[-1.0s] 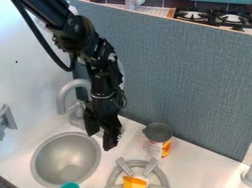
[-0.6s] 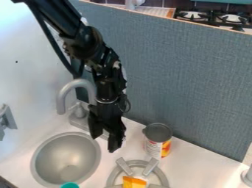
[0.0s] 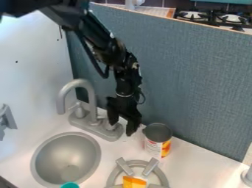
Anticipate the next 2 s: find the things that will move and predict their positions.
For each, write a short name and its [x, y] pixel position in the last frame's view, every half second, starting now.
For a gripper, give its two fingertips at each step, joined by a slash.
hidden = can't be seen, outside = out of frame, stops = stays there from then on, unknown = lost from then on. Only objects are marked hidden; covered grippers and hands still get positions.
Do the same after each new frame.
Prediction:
tin can with orange and white label: [157, 141] [157, 141] [170, 146] [196, 155] [200, 157]
black robot gripper: [113, 124]/[130, 135] [119, 122]/[134, 133] [135, 128]/[148, 139] [170, 138]/[184, 149] [176, 136]/[193, 149]

